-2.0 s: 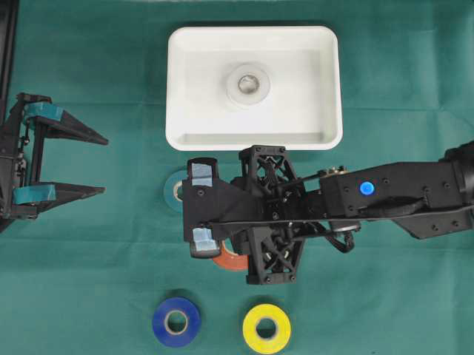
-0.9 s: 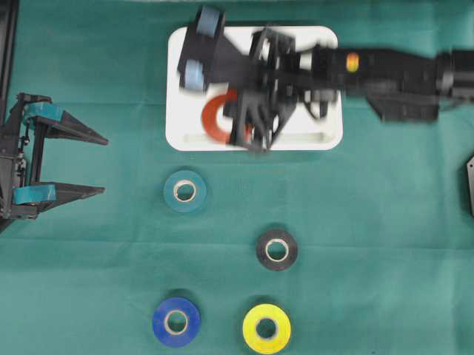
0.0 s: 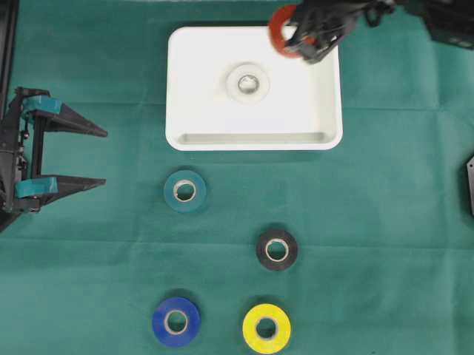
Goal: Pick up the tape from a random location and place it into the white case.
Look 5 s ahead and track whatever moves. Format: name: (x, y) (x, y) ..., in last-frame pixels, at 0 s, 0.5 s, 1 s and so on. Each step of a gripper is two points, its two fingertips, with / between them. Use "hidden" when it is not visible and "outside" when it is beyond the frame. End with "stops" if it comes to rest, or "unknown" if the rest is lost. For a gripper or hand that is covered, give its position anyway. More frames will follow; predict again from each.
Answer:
red tape roll: (295, 31) (311, 36) (308, 35) (302, 53) (297, 70) (293, 84) (293, 84) (298, 83) (298, 83) hidden hidden
left gripper: (107, 134)/(106, 181) (107, 129)/(107, 176) (107, 129)/(107, 176) (107, 129)/(107, 176) (107, 129)/(107, 176) (107, 129)/(107, 176) (107, 129)/(107, 176) (107, 129)/(107, 175) (107, 129)/(107, 175) (107, 127)/(107, 174) (107, 124)/(107, 171)
right gripper: (294, 10)/(287, 25) (315, 13)/(308, 28) (311, 13)/(305, 27) (306, 32)/(299, 45) (300, 51)/(293, 63) (295, 67)/(288, 79) (295, 66)/(288, 79) (296, 61)/(292, 79) (300, 43)/(305, 60) (289, 58)/(293, 85) (269, 95)/(265, 138)

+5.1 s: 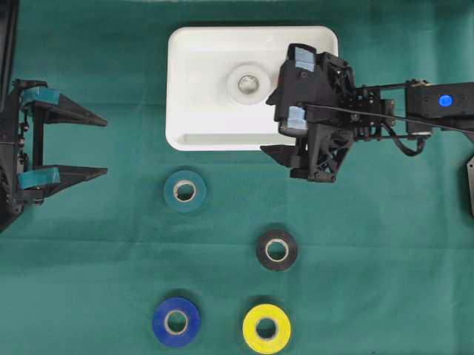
left gripper: (107, 124)/(107, 171) (107, 124)/(108, 171) (108, 124)/(109, 171) (111, 126)/(112, 172) (113, 127)/(113, 172) (113, 128)/(113, 172) (112, 177)/(102, 226) (115, 211)/(99, 258) (142, 229)/(126, 277) (181, 259)/(164, 308) (196, 273)/(179, 321)
right gripper: (266, 102)/(260, 148) (316, 111)/(313, 159) (355, 121)/(354, 169) (347, 135)/(348, 180) (344, 140)/(346, 184) stops

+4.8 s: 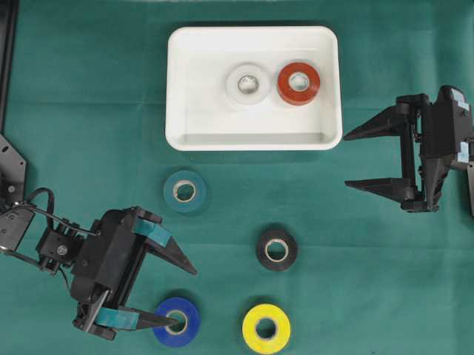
left gripper: (196, 273)/(180, 322) (195, 272)/(178, 320) (192, 273)/(174, 321) (181, 282)/(164, 328) (183, 280)/(167, 326) (184, 277)/(169, 323) (187, 280)/(173, 324) (190, 284)/(176, 325) (189, 287)/(177, 324) (186, 290)/(176, 322) (179, 292)/(172, 311)

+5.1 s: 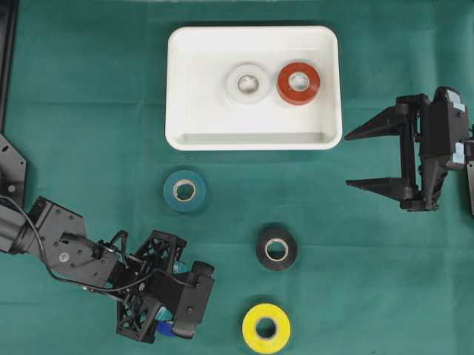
blue tape roll: (171, 313) (156, 311) (136, 309) (124, 308) (123, 307) (123, 307) (123, 307) (123, 306) (136, 277) (153, 217) (168, 147)
left gripper: (177, 293)/(171, 308) (161, 290)/(156, 305) (152, 282)/(142, 302) (145, 277)/(133, 300) (144, 276)/(132, 300) (144, 276)/(132, 300) (144, 276)/(132, 300) (145, 274)/(132, 298) (153, 246)/(144, 269) (163, 187)/(159, 208) (169, 119)/(173, 137)

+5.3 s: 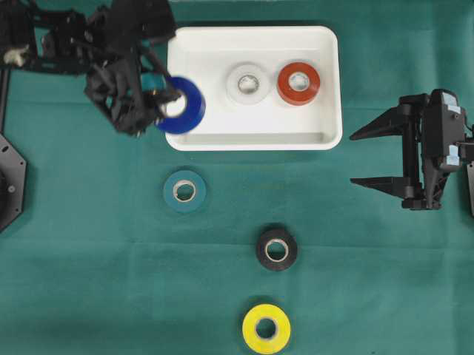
blue tape roll: (177, 105) (178, 92) (179, 78) (184, 78) (192, 92) (196, 99) (200, 106) (206, 107) stops
left gripper: (173, 78)/(181, 95) (173, 67)/(181, 83) (173, 56)/(181, 70) (178, 58)/(185, 70) (185, 74)/(193, 84) (190, 81)/(197, 92) (194, 88)/(201, 99) (189, 69)/(205, 102) (185, 55)/(202, 92) (188, 61)/(201, 102) (201, 100)/(207, 144)
right gripper: (350, 138)/(350, 180) (351, 137)/(351, 180) (352, 136)/(352, 179) (352, 135)/(352, 178) (352, 135)/(352, 178) (352, 134)/(352, 177) (352, 133)/(352, 176) (351, 132)/(351, 174) (351, 130)/(350, 172) (349, 128)/(348, 171) (348, 126)/(347, 170)

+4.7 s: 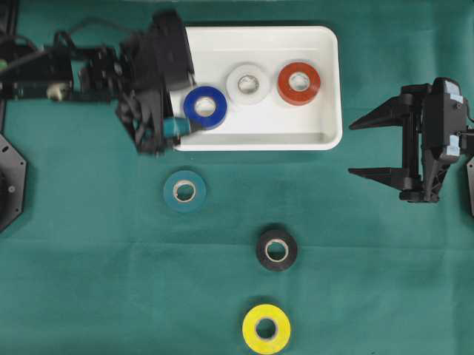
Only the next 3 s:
left gripper: (196, 84)/(205, 127) (204, 112)/(209, 157) (167, 115)/(169, 163) (125, 124)/(124, 174) (117, 128)/(115, 178) (118, 131)/(116, 180) (118, 134)/(117, 182)
right gripper: (349, 127)/(348, 170) (347, 126)/(346, 169) (354, 114)/(352, 160) (363, 108)/(360, 155) (363, 111)/(361, 158) (360, 116)/(360, 163) (358, 122)/(358, 168)

